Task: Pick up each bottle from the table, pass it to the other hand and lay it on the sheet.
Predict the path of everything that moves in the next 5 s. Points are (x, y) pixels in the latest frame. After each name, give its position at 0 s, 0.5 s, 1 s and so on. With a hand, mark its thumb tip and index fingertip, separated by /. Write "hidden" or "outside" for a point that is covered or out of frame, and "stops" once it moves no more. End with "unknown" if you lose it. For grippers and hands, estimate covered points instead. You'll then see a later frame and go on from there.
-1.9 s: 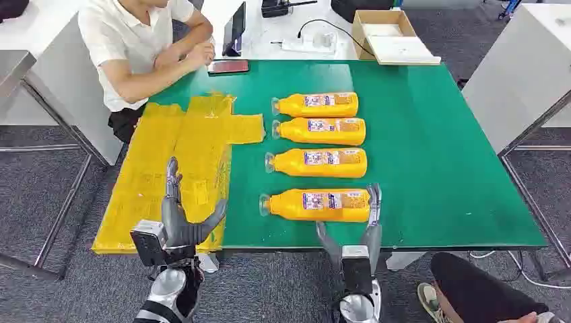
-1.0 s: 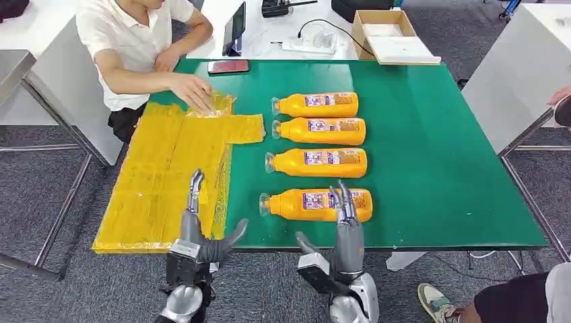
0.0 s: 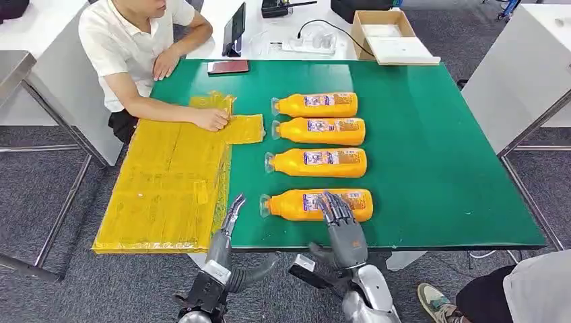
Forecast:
orange detergent bottle: (318, 205) (318, 205) (318, 205) (318, 205) (318, 204) (319, 196) (319, 192) (310, 189) (290, 192) (257, 209) (224, 230)
left robot hand: (276, 259)/(243, 196) (273, 257)/(240, 194) (272, 256)/(239, 193) (275, 255)/(243, 191) (274, 252)/(243, 187) (274, 249)/(244, 185) (272, 243)/(241, 179) (257, 237)/(224, 186) (251, 244)/(217, 202) (261, 255)/(224, 208) (255, 249)/(219, 203)
right robot hand: (311, 244)/(319, 198) (294, 245)/(304, 196) (287, 239)/(299, 189) (313, 223)/(324, 176) (319, 225)/(331, 177) (322, 215)/(329, 176) (323, 208)/(327, 176) (314, 208)/(322, 176) (296, 218)/(308, 178) (269, 233)/(274, 191) (242, 256)/(239, 208)

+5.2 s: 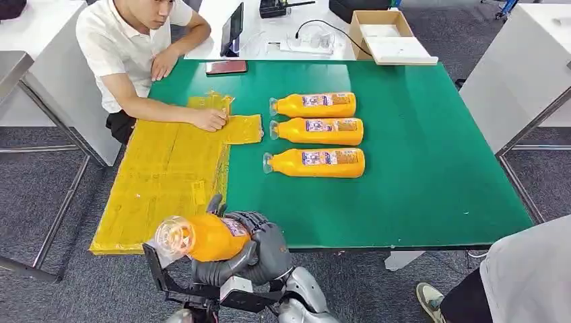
orange detergent bottle: (213, 238) (205, 233) (196, 223) (190, 207) (175, 190) (171, 187) (176, 186) (185, 189) (188, 192) (187, 184) (186, 170)
orange detergent bottle: (318, 162) (318, 162) (318, 162) (318, 162) (318, 162) (318, 162) (318, 162) (318, 162) (321, 167) (324, 183) (323, 203)
black and white round device: hidden hidden hidden (486, 148) (480, 145) (531, 127) (561, 114) hidden hidden hidden (552, 46)
left robot hand: (253, 244)/(219, 196) (247, 242)/(221, 207) (224, 234)/(207, 202) (192, 225)/(189, 187) (181, 203)/(176, 170) (178, 202)/(171, 167) (192, 207)/(189, 161) (207, 211)/(201, 161) (188, 189)/(152, 142) (174, 186)/(115, 143) (181, 208)/(111, 167)
right robot hand: (234, 266)/(227, 215) (229, 270)/(227, 209) (240, 272)/(244, 206) (267, 267)/(282, 198) (283, 261)/(296, 193) (284, 260)/(297, 194) (284, 259)/(298, 194) (282, 261)/(294, 197) (277, 270)/(287, 203) (297, 261)/(308, 200) (333, 238)/(348, 190)
seated person's left-side hand: (221, 112)/(227, 118) (221, 112)/(227, 118) (221, 112)/(226, 118) (220, 112)/(226, 118) (219, 112)/(225, 118) (220, 113)/(226, 119) (222, 113)/(228, 119) (227, 114)/(233, 119) (251, 152)/(263, 151) (237, 175)/(257, 171) (188, 173)/(218, 168)
human hand with red bracelet on the right: outside outside outside (473, 128)/(445, 134) (464, 116)/(435, 122) (510, 93)/(482, 101) (546, 83)/(518, 89) outside outside outside (547, 52)/(530, 39)

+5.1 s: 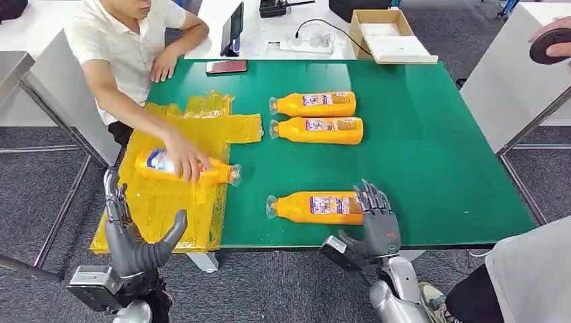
orange detergent bottle: (186, 168) (197, 94) stops
orange detergent bottle: (323, 207) (323, 203) (321, 199) (320, 194) (319, 187) (307, 176) (272, 186) (231, 209) (202, 221) (182, 223) (162, 211)
black and white round device: (552, 46) (542, 60) (540, 74) (543, 76) (564, 42) (566, 62) hidden hidden hidden hidden (525, 133)
left robot hand: (182, 212)/(110, 171) (194, 210)/(125, 163) (200, 208)/(136, 161) (205, 206)/(146, 158) (210, 209)/(155, 165) (226, 233)/(186, 199) (250, 247)/(220, 203) (245, 236)/(220, 198) (235, 228)/(214, 198) (214, 228)/(195, 209) (174, 227)/(162, 197)
right robot hand: (341, 233)/(356, 187) (341, 224)/(360, 176) (341, 218)/(353, 176) (343, 211)/(348, 176) (346, 206)/(351, 174) (337, 208)/(341, 169) (302, 218)/(307, 179) (266, 244)/(264, 200) (240, 265)/(236, 213) (259, 269)/(268, 220) (313, 259)/(330, 218)
seated person's left-side hand: (178, 173)/(210, 167) (193, 99)/(220, 90) (210, 110)/(225, 109) (223, 120)/(228, 125) (222, 121)/(228, 126) (221, 118)/(227, 123) stops
human hand with red bracelet on the right: (547, 52)/(530, 39) (535, 67)/(517, 56) (532, 81)/(518, 68) (537, 86)/(524, 70) (564, 63)/(546, 42) (563, 105)/(547, 86) (567, 202)/(556, 190) outside outside outside (516, 103)/(488, 107)

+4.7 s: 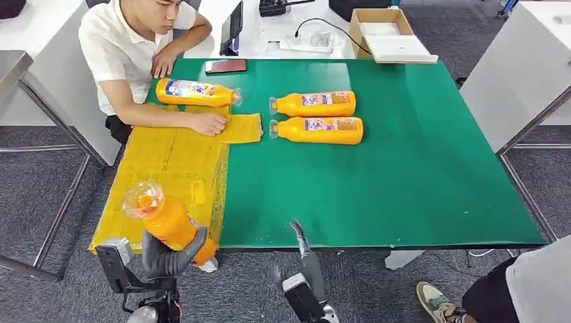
orange detergent bottle: (173, 225) (155, 203) (169, 200) (174, 191) (181, 186) (185, 187) (187, 179) (185, 154) (185, 134) (187, 117) (188, 107)
orange detergent bottle: (319, 131) (319, 131) (319, 131) (319, 131) (318, 138) (317, 171) (315, 195) (313, 204) (312, 205) (310, 200) (308, 196)
black and white round device: hidden (525, 133) (505, 135) (542, 128) hidden hidden hidden hidden hidden hidden hidden
left robot hand: (204, 230)/(186, 214) (153, 225)/(146, 186) (178, 215)/(173, 180) (183, 207)/(180, 170) (187, 205)/(181, 156) (193, 196)/(162, 139) (196, 193)/(146, 135) (192, 200)/(135, 150) (198, 204)/(143, 157) (211, 206)/(165, 160) (222, 209)/(181, 162)
right robot hand: (276, 269)/(292, 224) (337, 253)/(355, 214) (330, 250)/(345, 210) (322, 245)/(336, 204) (320, 245)/(335, 207) (316, 249)/(340, 214) (316, 248)/(343, 212) (324, 240)/(345, 197) (326, 232)/(342, 186) (324, 223)/(336, 178) (322, 217)/(329, 173)
seated person's left-side hand: (221, 117)/(227, 122) (219, 115)/(226, 120) (239, 116)/(255, 113) (262, 132)/(278, 128) (265, 138)/(281, 134) (258, 170)/(275, 168) (238, 181)/(259, 180) (199, 162)/(228, 158) (188, 151)/(214, 149) (197, 146)/(211, 147) (202, 143)/(210, 146)
human hand with red bracelet on the right: outside (516, 103)/(488, 107) (495, 106)/(469, 112) (525, 95)/(498, 104) outside outside outside outside outside outside outside

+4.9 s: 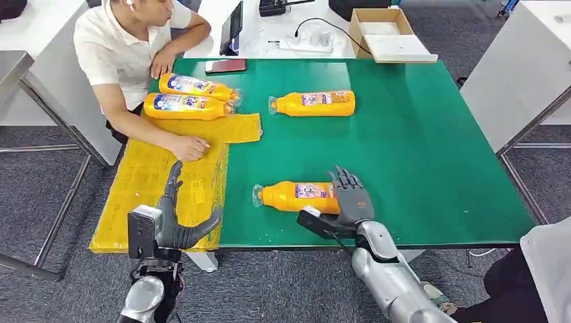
orange detergent bottle: (309, 197) (307, 193) (294, 184) (264, 175) (242, 178) (223, 196) (199, 215) (191, 202) (187, 189) stops
black and white round device: hidden hidden hidden hidden hidden hidden hidden hidden hidden (521, 180) (543, 168)
left robot hand: (221, 210)/(180, 162) (223, 208)/(186, 160) (219, 204)/(179, 160) (226, 213)/(184, 172) (253, 238)/(216, 190) (251, 239)/(217, 188) (244, 229)/(214, 175) (234, 218)/(217, 178) (202, 208)/(189, 170) (183, 208)/(178, 172) (188, 208)/(182, 171)
right robot hand: (322, 219)/(330, 173) (322, 211)/(327, 175) (315, 205)/(316, 171) (292, 203)/(295, 163) (268, 208)/(277, 162) (251, 227)/(253, 180) (231, 252)/(228, 199) (234, 254)/(237, 188) (285, 253)/(296, 183) (321, 249)/(332, 177) (317, 241)/(325, 176)
seated person's left-side hand: (202, 143)/(210, 146) (202, 143)/(210, 147) (201, 143)/(209, 147) (200, 142)/(208, 146) (201, 142)/(209, 146) (200, 142)/(208, 146) (200, 142)/(208, 146) (219, 124)/(231, 121) (250, 113)/(264, 108) (269, 106)/(284, 101) (268, 108)/(284, 102)
human hand with red bracelet on the right: outside outside outside outside outside outside outside outside outside (510, 152)/(481, 156) (549, 137)/(499, 149)

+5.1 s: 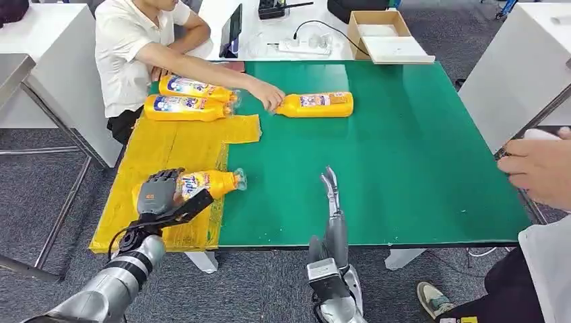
orange detergent bottle: (187, 189) (197, 188) (197, 188) (195, 173) (192, 158) (193, 138) (194, 129) stops
orange detergent bottle: (315, 104) (315, 107) (319, 136) (317, 168) (315, 201) (315, 208) (315, 208) (316, 207) (320, 203) (323, 202) (330, 204)
left robot hand: (189, 207)/(183, 170) (213, 216)/(202, 164) (202, 185)/(151, 134) (193, 184)/(124, 137) (184, 183)/(98, 141) (187, 184)/(95, 140) (188, 183)/(94, 138) (188, 182)/(97, 137) (192, 182)/(107, 136) (195, 184)/(113, 136) (196, 191)/(120, 141)
right robot hand: (315, 239)/(323, 176) (316, 234)/(322, 176) (319, 236)/(330, 179) (325, 217)/(333, 165) (332, 199)/(337, 150) (327, 194)/(322, 143) (313, 196)/(303, 149) (307, 214)/(299, 167) (307, 219)/(303, 176) (309, 217)/(308, 177) (317, 223)/(314, 179)
seated person's left-side hand: (268, 108)/(284, 102) (271, 110)/(287, 103) (272, 146)/(289, 144) (236, 154)/(259, 151) (201, 162)/(230, 158) (174, 141)/(188, 149) (124, 150)/(121, 162) (117, 145)/(113, 157) (116, 141)/(113, 152) (114, 147)/(110, 158) (120, 151)/(117, 162)
seated person's right-side hand: (153, 67)/(153, 79) (158, 69)/(157, 80) (159, 62)/(158, 75) (158, 62)/(157, 75) (157, 61)/(156, 76) (156, 61)/(155, 76) (155, 61)/(155, 76) (155, 61)/(156, 77) (154, 69)/(154, 82) (148, 88)/(151, 99) (148, 90)/(151, 101)

